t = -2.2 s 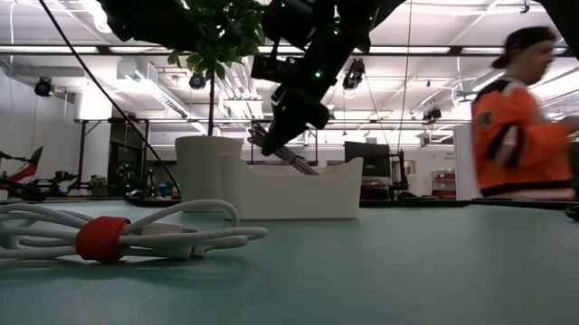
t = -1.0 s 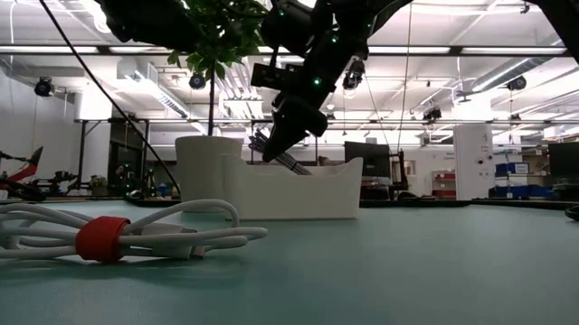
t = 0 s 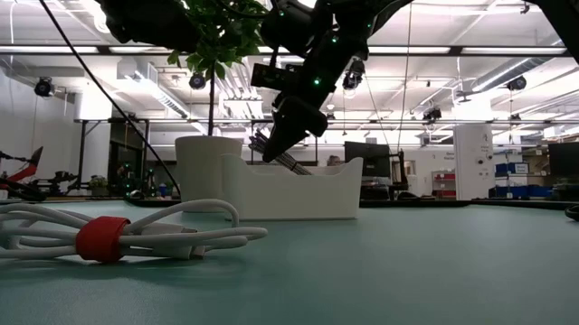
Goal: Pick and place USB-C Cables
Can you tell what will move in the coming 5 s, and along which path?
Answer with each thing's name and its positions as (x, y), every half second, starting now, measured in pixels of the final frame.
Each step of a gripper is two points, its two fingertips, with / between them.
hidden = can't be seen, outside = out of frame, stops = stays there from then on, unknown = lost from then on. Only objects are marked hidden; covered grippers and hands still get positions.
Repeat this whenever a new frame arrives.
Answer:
robot's left gripper: (191, 47)/(195, 37) (191, 47)/(195, 37) (191, 47)/(195, 37) (191, 49)/(195, 38) (196, 81)/(200, 64) (207, 106)/(214, 77) (230, 93)/(239, 47) (107, 176)/(91, 161) (130, 189)/(116, 187) (118, 214)/(108, 218) (112, 215)/(111, 216)
robot's right gripper: (263, 159)/(263, 157) (264, 159)/(263, 157) (264, 160)/(263, 156) (271, 143)/(271, 142) (296, 64)/(294, 67) (321, 24)/(318, 27) outside outside stops

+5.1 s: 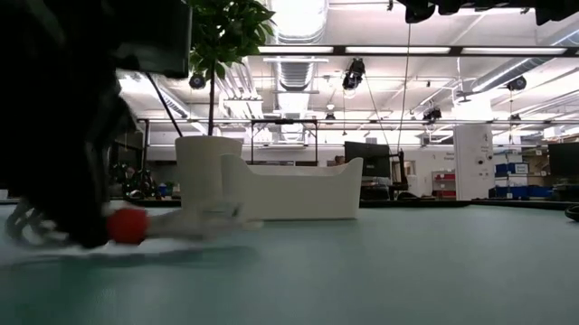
white cable with red strap: (129, 225) (241, 18) hidden hidden hidden hidden hidden (277, 2) stops
robot's left gripper: (118, 202)/(118, 202) (242, 18)/(242, 17) outside outside outside outside outside outside stops

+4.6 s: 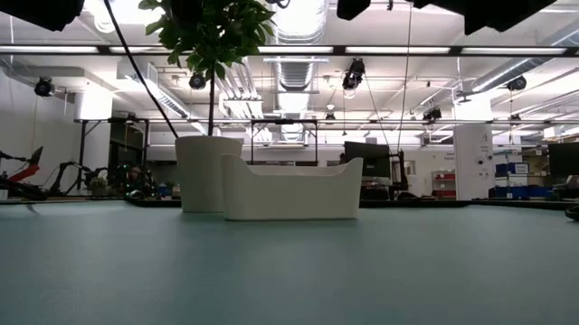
white cable with red strap: (278, 2) (279, 1) (279, 1) (279, 2) (284, 2) (289, 3) (289, 4) (304, 16) (321, 51) (297, 75) (312, 104)
robot's right gripper: outside outside outside outside outside outside outside outside (326, 72)/(326, 73) (291, 76)/(290, 76) (314, 108)/(312, 109)

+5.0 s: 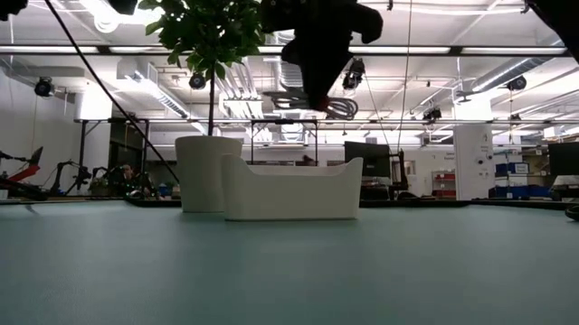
white cable with red strap: (312, 104) (301, 129) (293, 154) (293, 175) (291, 177) hidden hidden hidden hidden hidden hidden
robot's right gripper: (314, 108)/(312, 109) (290, 136)/(289, 136) (286, 153)/(286, 153) (284, 177)/(284, 176) (282, 181)/(282, 180) (282, 197)/(282, 197) (280, 203)/(280, 202) (277, 202)/(277, 201) (277, 202)/(276, 200) (275, 199)/(274, 195) (289, 162)/(289, 162)

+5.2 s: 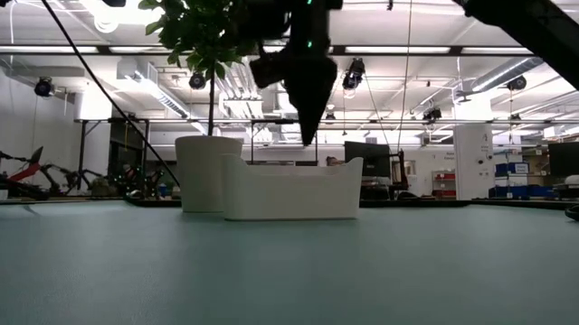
black bundled cable: (574, 213) (574, 213) (574, 213) (574, 213) (574, 213) (574, 213) (573, 213) (568, 213) (554, 201) (469, 155) (396, 109)
robot's right gripper: (307, 145)/(306, 145) (348, 91)/(346, 96) (444, 120)/(445, 123) (569, 174)/(571, 172) outside outside outside outside (548, 210)/(550, 210) (441, 147)/(443, 148) (383, 98)/(384, 99)

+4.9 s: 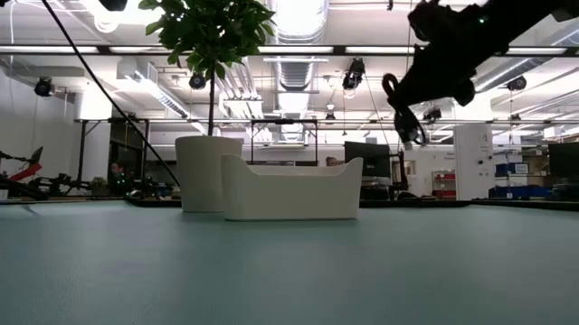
black bundled cable: (404, 112) (367, 98) (335, 69) (310, 39) (297, 52) (289, 73) (289, 87) (289, 100) (291, 110) (294, 118) (297, 124)
robot's right gripper: (389, 103)/(391, 105) (354, 84)/(355, 86) (324, 56)/(325, 59) (298, 21)/(299, 23) (276, 23)/(277, 23) (275, 76)/(275, 75) (277, 104)/(276, 103) (278, 107)/(277, 106) (277, 109)/(277, 108) (284, 121)/(283, 119) (282, 122)/(282, 121)

